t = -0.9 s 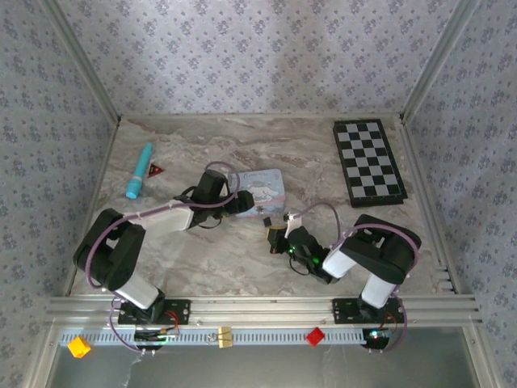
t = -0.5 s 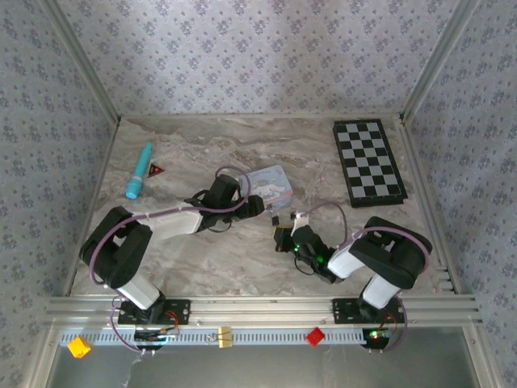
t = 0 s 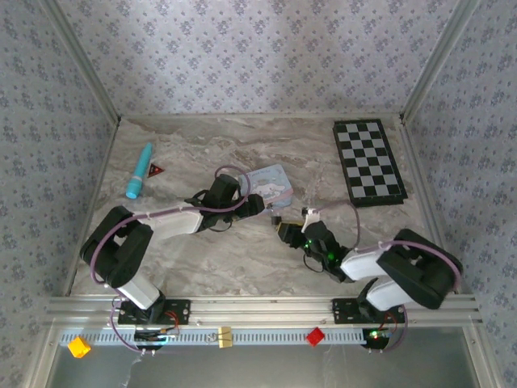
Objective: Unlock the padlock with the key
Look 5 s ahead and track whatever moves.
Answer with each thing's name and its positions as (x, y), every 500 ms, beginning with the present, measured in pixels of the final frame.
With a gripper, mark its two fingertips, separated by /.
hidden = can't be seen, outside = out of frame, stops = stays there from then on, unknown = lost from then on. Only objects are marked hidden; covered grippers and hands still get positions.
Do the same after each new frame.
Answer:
small black padlock: (275, 218) (276, 218) (276, 217) (276, 214) (276, 214) (275, 213) (275, 212) (275, 211) (275, 210) (276, 208) (277, 204)
small silver key: (277, 227) (276, 226) (274, 226) (273, 222) (273, 222) (272, 221) (270, 220) (270, 219) (269, 219) (271, 217) (273, 212)
robot's right gripper: (281, 224)/(290, 224) (287, 212)/(296, 212) (281, 216)/(290, 216) (280, 210)/(288, 210) (277, 207)/(283, 207) (275, 205)/(278, 205) (275, 204)/(276, 205) (278, 203)/(278, 203) (278, 202)/(278, 202) (279, 201)/(279, 202) (281, 196)/(281, 196)

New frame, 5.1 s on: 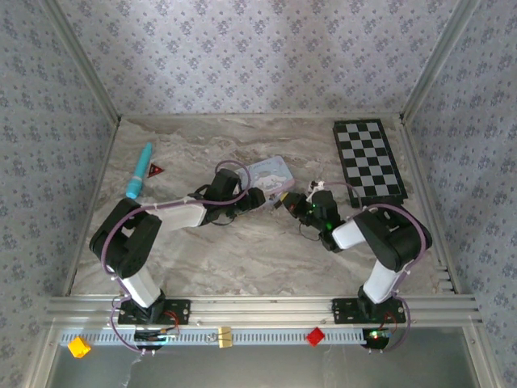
light blue cartoon tin box: (266, 179) (259, 174) (255, 172) stops
small black padlock: (278, 203) (296, 207) (315, 221) (315, 232) (311, 233) stops
small silver key: (273, 210) (293, 214) (314, 229) (316, 241) (313, 240) stops
robot's left gripper: (246, 207)/(262, 199) (235, 198)/(252, 190) (215, 192)/(234, 185) (189, 206)/(211, 203) (178, 212)/(202, 210) (176, 215)/(200, 212) (162, 203)/(191, 198) (141, 195)/(171, 186) (124, 206)/(153, 196) (144, 196)/(172, 193) (142, 185)/(169, 182)
robot's right gripper: (283, 197)/(283, 197) (300, 199)/(300, 199) (318, 217)/(318, 217) (315, 227)/(315, 227) (307, 225)/(307, 225) (301, 226)/(311, 224) (311, 200)/(329, 195) (349, 196)/(379, 203) (359, 194)/(389, 201) (348, 189)/(378, 192) (344, 188)/(373, 188)

